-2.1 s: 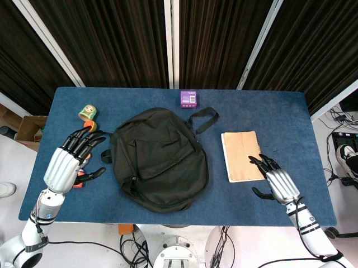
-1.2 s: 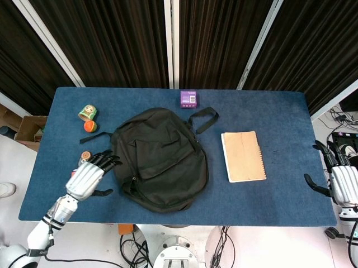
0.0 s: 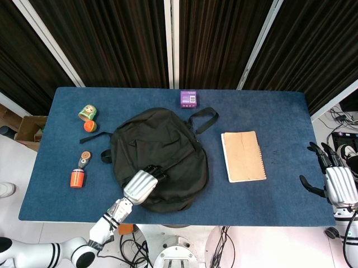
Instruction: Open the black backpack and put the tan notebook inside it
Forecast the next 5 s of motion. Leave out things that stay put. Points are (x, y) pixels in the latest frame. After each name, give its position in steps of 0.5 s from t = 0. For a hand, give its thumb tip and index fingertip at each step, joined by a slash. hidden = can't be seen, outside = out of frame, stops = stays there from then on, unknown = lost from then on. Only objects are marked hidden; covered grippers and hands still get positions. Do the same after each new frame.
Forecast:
tan spiral notebook: (243, 156) (243, 156) (243, 156) (243, 156) (243, 156) (236, 152) (227, 147) (227, 147) (224, 143) (222, 133) (220, 130)
left robot hand: (158, 184)/(166, 176) (156, 182)/(162, 176) (147, 173)/(153, 162) (124, 151)/(123, 133) (123, 152)/(123, 135) (126, 154)/(126, 137) (127, 154)/(127, 138) (126, 155)/(126, 138) (125, 156)/(125, 139) (124, 155)/(124, 138) (123, 154)/(123, 137)
right robot hand: (300, 176)/(307, 147) (299, 176)/(305, 147) (299, 178)/(305, 149) (285, 183)/(280, 153) (277, 172)/(264, 148) (252, 168)/(238, 148) (232, 167)/(219, 150) (233, 167)/(222, 149) (227, 162)/(215, 147) (222, 152)/(211, 138) (219, 147)/(213, 137)

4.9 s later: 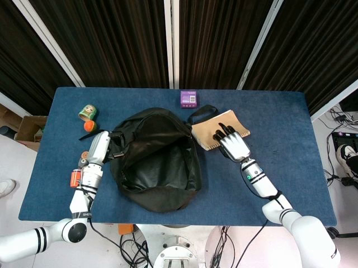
black backpack: (157, 159) (157, 159) (156, 159) (155, 159) (155, 159) (154, 158) (152, 156) stops
tan spiral notebook: (220, 130) (220, 130) (223, 137) (220, 151) (189, 160) (169, 167) (168, 162) (167, 160) (161, 157) (160, 164) (160, 163)
left robot hand: (123, 154)/(123, 137) (122, 154)/(122, 137) (121, 152)/(121, 136) (121, 149)/(121, 133) (121, 147)/(122, 132) (121, 146)/(121, 132) (121, 148)/(119, 135) (120, 148)/(118, 136) (117, 147)/(116, 135) (116, 149)/(115, 137) (116, 151)/(114, 138)
right robot hand: (219, 147)/(213, 137) (220, 147)/(215, 136) (225, 152)/(220, 142) (226, 163)/(223, 157) (200, 173)/(197, 169) (176, 175)/(171, 171) (172, 170)/(167, 166) (169, 167)/(164, 164) (168, 165)/(162, 160) (172, 160)/(167, 151) (176, 153)/(171, 143)

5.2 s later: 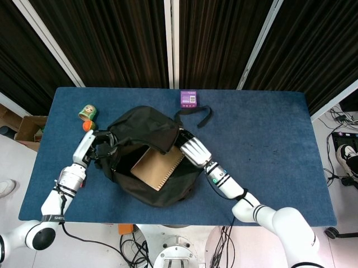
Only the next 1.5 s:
left robot hand: (115, 152)/(114, 139) (120, 165)/(124, 149) (128, 180)/(136, 163) (137, 185)/(145, 171)
right robot hand: (178, 151)/(173, 140) (224, 166)/(214, 140) (258, 166)/(255, 138) (268, 165)/(268, 136)

